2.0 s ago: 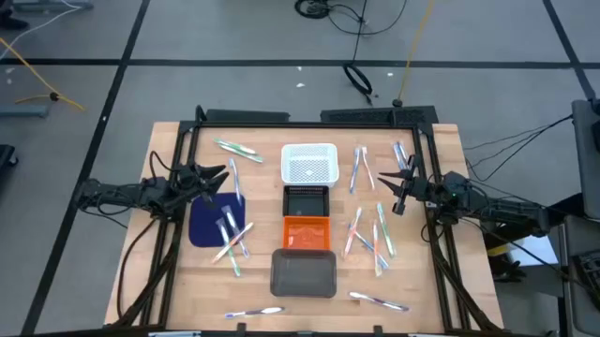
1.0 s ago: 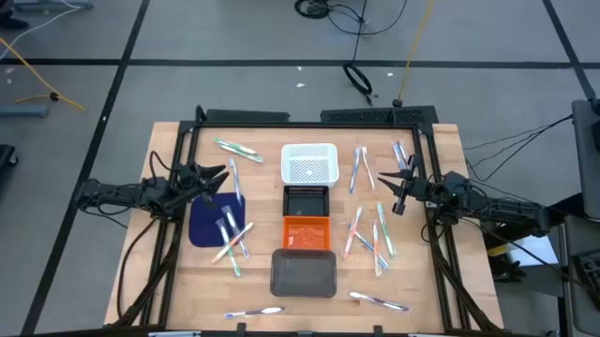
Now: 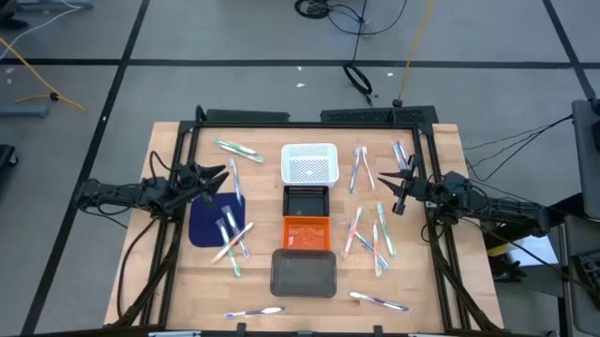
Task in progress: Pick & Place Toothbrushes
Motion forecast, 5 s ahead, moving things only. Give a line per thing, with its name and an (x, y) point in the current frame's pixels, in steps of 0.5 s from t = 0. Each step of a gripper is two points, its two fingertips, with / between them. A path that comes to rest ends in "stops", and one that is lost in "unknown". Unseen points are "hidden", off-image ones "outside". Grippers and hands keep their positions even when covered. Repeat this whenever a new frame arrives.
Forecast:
robot's right gripper: (375, 182)/(375, 179) (375, 182)/(375, 179) (374, 186)/(375, 183) (376, 193)/(376, 189) (377, 189)/(377, 186) (374, 172)/(375, 169) (372, 161)/(374, 159) (368, 170)/(375, 165) (364, 172)/(373, 166) (365, 174)/(372, 169) (370, 167)/(370, 167)

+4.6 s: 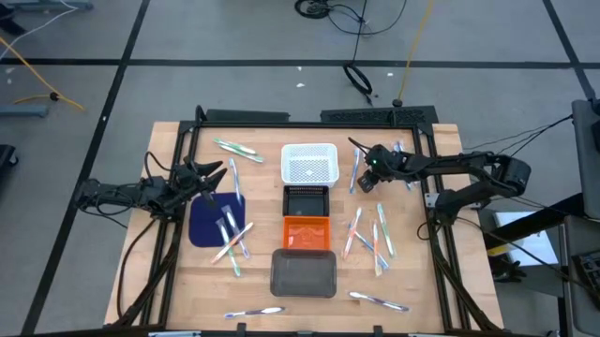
orange wrapped toothbrush: hidden (367, 158) (346, 148) (339, 157) (337, 161) (337, 161) (338, 161) (338, 163) (335, 165) (322, 174) (312, 197)
robot's left gripper: (224, 163)/(228, 170) (223, 162)/(227, 168) (231, 164)/(233, 171) (269, 160)/(272, 167) (315, 156)/(316, 163) (325, 154)/(326, 161) (324, 149)/(327, 156) (339, 152)/(342, 159) (341, 160)/(341, 160) (326, 168)/(326, 168) (319, 199)/(319, 199)
robot's right gripper: (366, 174)/(371, 170) (370, 164)/(370, 163) (348, 157)/(349, 156) (337, 162)/(338, 162) (336, 165)/(336, 164) (336, 164)/(336, 163) (336, 163)/(336, 163) (336, 164)/(336, 163) (336, 166)/(337, 162) stops

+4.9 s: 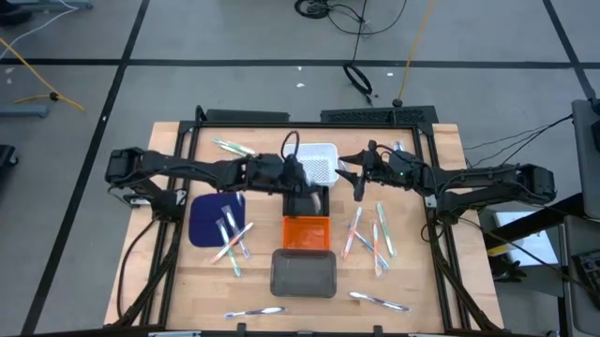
orange wrapped toothbrush: (313, 193) (306, 214) (299, 213) (296, 212) (297, 213) (299, 216) (299, 220) (313, 227) stops
robot's left gripper: (320, 191)/(320, 191) (312, 216)/(313, 216) (306, 215)/(306, 215) (301, 214)/(301, 214) (299, 215)/(300, 215) (301, 220)/(301, 220) (302, 223)/(302, 225) (305, 221)/(306, 230) (310, 219)/(311, 229) (316, 212)/(317, 222) (320, 211)/(321, 221)
robot's right gripper: (335, 169)/(339, 159) (335, 169)/(339, 160) (335, 169)/(339, 160) (335, 169)/(339, 160) (336, 170)/(339, 161) (336, 170)/(339, 161) (336, 170)/(339, 161) (336, 170)/(339, 161) (341, 182)/(344, 173) (353, 183)/(358, 176) (355, 188)/(361, 182)

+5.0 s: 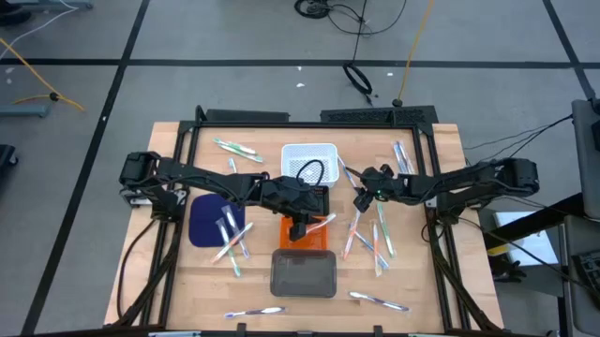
blue wrapped toothbrush: (348, 173) (348, 173) (352, 158) (341, 153) (334, 155) (334, 166) (332, 172) (331, 178) (316, 201) (302, 231) (293, 259)
robot's left gripper: (320, 211)/(321, 221) (320, 211)/(321, 221) (320, 211)/(321, 221) (326, 209)/(326, 219) (336, 189)/(338, 199) (340, 176)/(342, 186) (341, 169)/(343, 178) (342, 180)/(342, 181) (322, 197)/(322, 197) (308, 239)/(308, 240) (297, 270)/(297, 270)
robot's right gripper: (355, 188)/(361, 182) (357, 186)/(359, 184) (362, 174)/(363, 174) (358, 163)/(359, 163) (349, 175)/(349, 174) (349, 184)/(349, 184) (348, 189)/(348, 188) stops

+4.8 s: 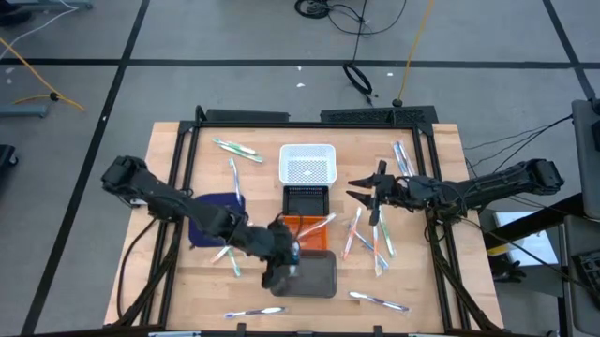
blue wrapped toothbrush: (294, 256) (291, 262) (290, 265) (291, 268) (297, 272) (305, 273) stops
blue wrapped toothbrush: (402, 166) (402, 166) (402, 166) (402, 166) (402, 166) (402, 166) (402, 166) (402, 166) (402, 166) (398, 165) (379, 162)
robot's left gripper: (299, 263)/(299, 264) (293, 269)/(293, 270) (292, 268)/(292, 268) (290, 270)/(290, 272) (292, 264)/(293, 272) (309, 245)/(309, 255) (316, 220)/(317, 230) (317, 211)/(318, 220) stops
robot's right gripper: (346, 191)/(348, 183) (347, 194)/(348, 187) (347, 195)/(349, 188) (347, 195)/(349, 188) (347, 195)/(349, 188) (359, 183)/(363, 178) (385, 167)/(391, 164) (397, 166)/(403, 163) (398, 168)/(403, 165) (400, 167)/(400, 166) (376, 159)/(376, 158)

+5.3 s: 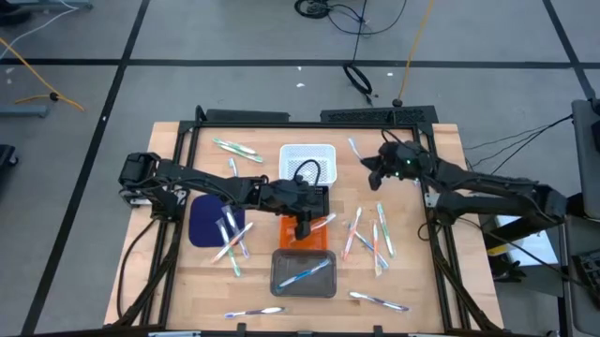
blue wrapped toothbrush: (363, 160) (349, 176) (346, 196) (344, 202) (347, 197) (344, 201) (341, 202) (339, 202) (328, 206) (305, 237) (293, 256)
robot's left gripper: (324, 206)/(325, 215) (332, 201)/(334, 211) (338, 195)/(339, 205) (339, 191)/(341, 201) (340, 198)/(340, 208) (340, 197)/(341, 207) (340, 201)/(340, 202) (339, 203)/(339, 203) (330, 206)/(330, 206) (306, 239)/(306, 239) (294, 254)/(294, 254)
robot's right gripper: (361, 161)/(361, 161) (347, 178)/(347, 178) (348, 199)/(348, 199) (341, 205)/(341, 205) (346, 198)/(346, 198) (338, 202)/(338, 201) (338, 202)/(338, 201) (338, 207)/(338, 199) (342, 207)/(342, 191) (345, 197)/(346, 182) (345, 197)/(346, 182)

